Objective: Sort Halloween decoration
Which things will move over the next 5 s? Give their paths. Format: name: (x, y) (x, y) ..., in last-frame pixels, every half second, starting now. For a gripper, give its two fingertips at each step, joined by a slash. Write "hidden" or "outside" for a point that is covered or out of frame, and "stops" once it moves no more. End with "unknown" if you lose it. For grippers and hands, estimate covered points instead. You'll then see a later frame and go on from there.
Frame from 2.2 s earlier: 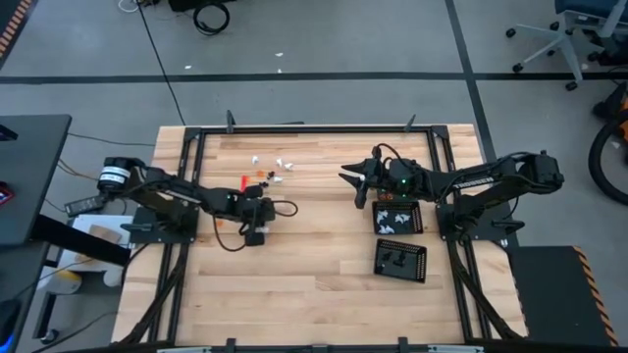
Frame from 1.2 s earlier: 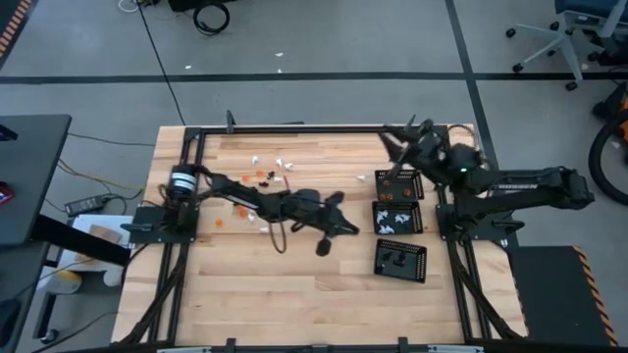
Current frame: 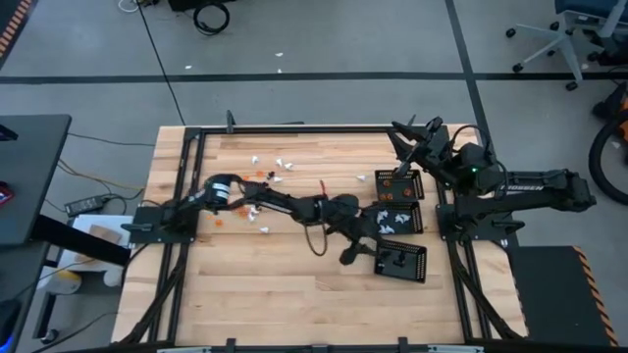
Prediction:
robot's left gripper: (384, 246)/(379, 257) (326, 224)/(324, 234) (275, 232)/(275, 241) (268, 224)/(269, 234) (268, 216)/(271, 230) (271, 220)/(273, 232) (271, 224)/(272, 229) (275, 226)/(275, 229) (299, 225)/(300, 228) (344, 215)/(344, 219) (383, 207)/(382, 210)
robot's right gripper: (387, 129)/(392, 122) (385, 130)/(390, 124) (374, 135)/(379, 127) (365, 133)/(370, 126) stops

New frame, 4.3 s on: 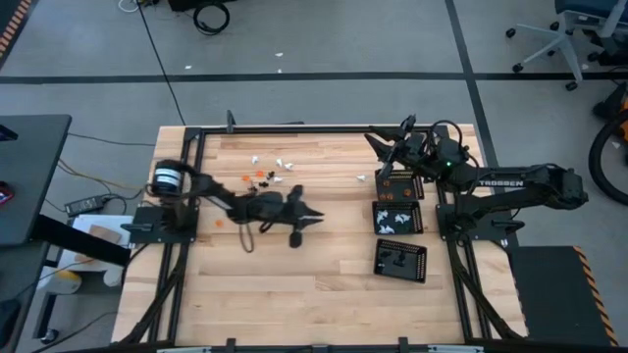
robot's left gripper: (324, 217)/(324, 220) (370, 207)/(370, 210) (395, 209)/(394, 212) (393, 218)/(391, 228) (362, 209)/(360, 218) (303, 191)/(306, 199) (275, 189)/(280, 196) (279, 171)/(284, 177) (279, 178)/(283, 184) (286, 178)/(290, 185) (288, 156)/(293, 162)

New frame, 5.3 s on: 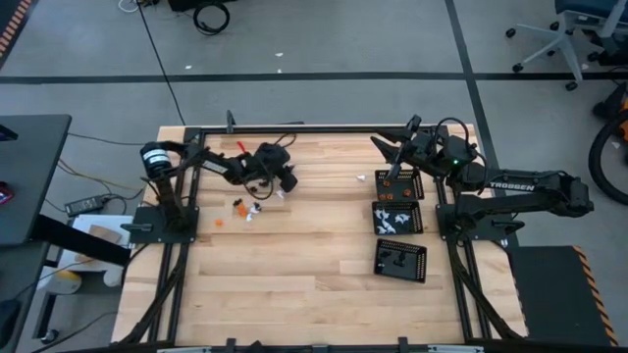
white ghost decoration: (289, 166) (289, 168) (293, 174) (309, 184) (348, 194) (378, 209) (379, 223) stops
robot's left gripper: (289, 161)/(294, 166) (287, 168)/(291, 173) (291, 169)/(293, 171) (309, 186)/(310, 189) (351, 196)/(351, 199) (384, 204)/(384, 207) (381, 204)/(380, 215) (313, 179)/(316, 187) (270, 151)/(278, 157) (264, 151)/(272, 159) (263, 158)/(271, 167)

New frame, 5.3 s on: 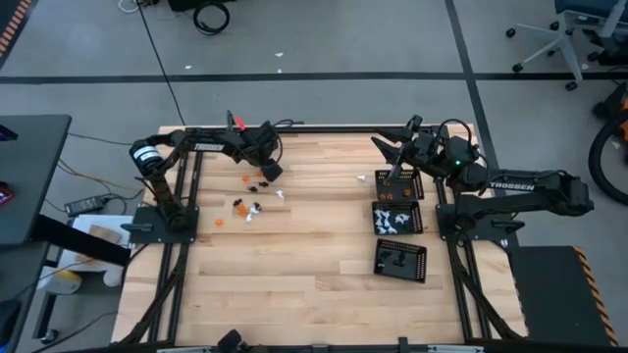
robot's left gripper: (263, 159)/(269, 167) (265, 164)/(269, 168) (278, 168)/(282, 173) (284, 167)/(287, 173) (281, 178)/(286, 186) (277, 187)/(282, 195) (277, 194)/(282, 201) (286, 196)/(292, 204) (290, 209)/(292, 214) (295, 211)/(296, 215) (297, 211)/(298, 215)

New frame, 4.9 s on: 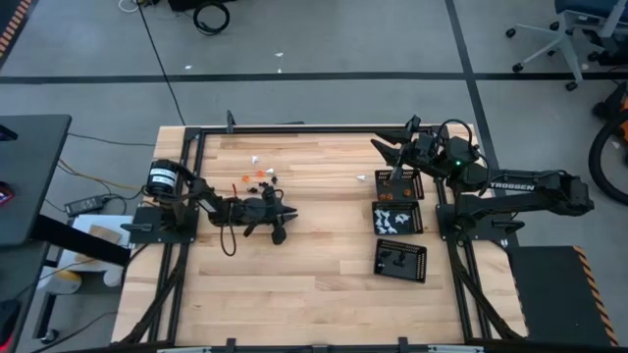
white ghost decoration: hidden hidden (279, 216) (280, 217) hidden hidden hidden (280, 228) (280, 228) (281, 227) (283, 224)
robot's left gripper: (297, 211)/(298, 215) (294, 210)/(296, 214) (287, 208)/(290, 220) (290, 214)/(292, 222) (293, 218)/(294, 222) (307, 223)/(308, 227) (302, 222)/(302, 226) (291, 223)/(293, 233) (289, 224)/(291, 236) (291, 223)/(293, 236) (282, 216)/(287, 227)

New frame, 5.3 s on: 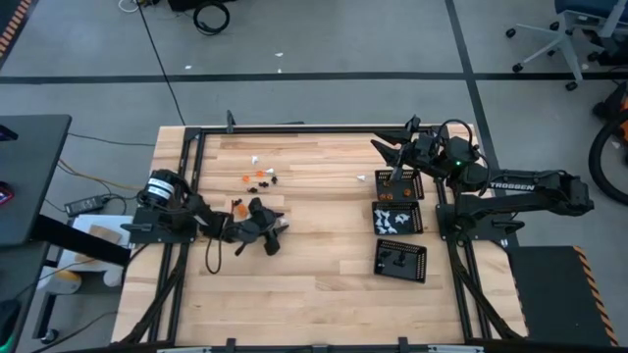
white ghost decoration: (284, 223) (286, 223) (288, 223) (300, 221) (319, 219) (342, 218) (364, 217) (382, 217) stops
robot's left gripper: (283, 217)/(287, 227) (286, 220)/(288, 226) (288, 222)/(289, 225) (292, 221)/(292, 222) (320, 214)/(320, 215) (369, 210)/(369, 211) (379, 212)/(379, 215) (382, 214)/(381, 219) (365, 193)/(365, 197) (326, 190)/(327, 195) (294, 191)/(295, 196)
robot's right gripper: (371, 140)/(374, 132) (371, 140)/(374, 132) (371, 140)/(374, 132) (371, 140)/(374, 132) (371, 140)/(374, 132) (372, 140)/(375, 132) (374, 140)/(377, 132) (375, 143)/(378, 136) (381, 144)/(384, 136) (359, 140)/(362, 132) (317, 148)/(319, 140)

